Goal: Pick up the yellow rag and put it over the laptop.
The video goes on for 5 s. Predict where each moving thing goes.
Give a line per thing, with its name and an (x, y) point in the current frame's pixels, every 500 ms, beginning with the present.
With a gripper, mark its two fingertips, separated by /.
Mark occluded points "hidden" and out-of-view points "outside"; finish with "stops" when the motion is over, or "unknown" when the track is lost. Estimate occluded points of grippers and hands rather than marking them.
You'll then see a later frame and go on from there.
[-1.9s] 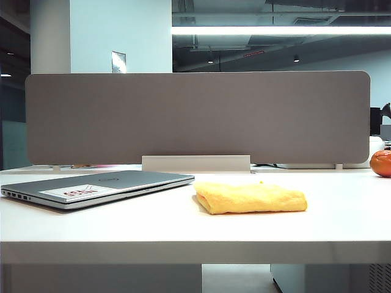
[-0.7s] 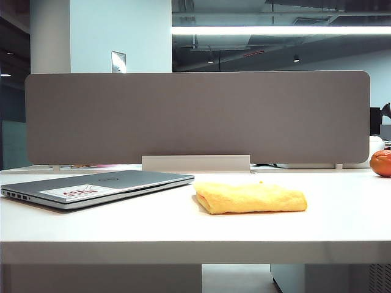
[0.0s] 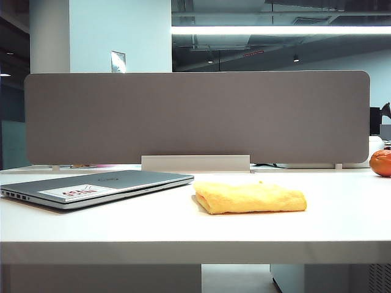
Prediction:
yellow rag: (249, 197) (249, 197) (249, 197) (249, 197) (249, 197) (249, 197) (249, 197) (251, 197) (253, 195) (229, 174) (177, 159)
robot's left gripper: outside outside (40, 61)/(41, 60) (165, 147)/(167, 147) (171, 179)/(189, 166) (201, 188)/(219, 175) (188, 206)/(222, 183) (201, 209)/(234, 187) (224, 201)/(226, 200) (219, 158)/(220, 156) (165, 128)/(166, 127)

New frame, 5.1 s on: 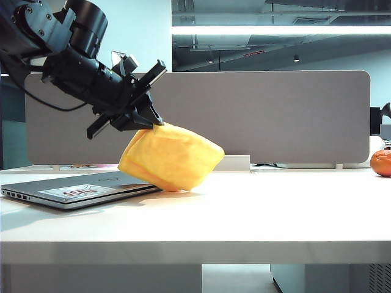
yellow rag: (170, 157) (163, 122) (135, 123) (111, 156) (117, 173) stops
robot's left gripper: (163, 127)/(164, 126) (161, 87)/(163, 87) (130, 82)/(131, 82) (114, 135)/(116, 134) (100, 173)/(102, 173) (75, 181)/(102, 179) (64, 157)/(103, 154) (69, 112)/(74, 112) (57, 77)/(59, 77) (22, 74)/(23, 74) outside

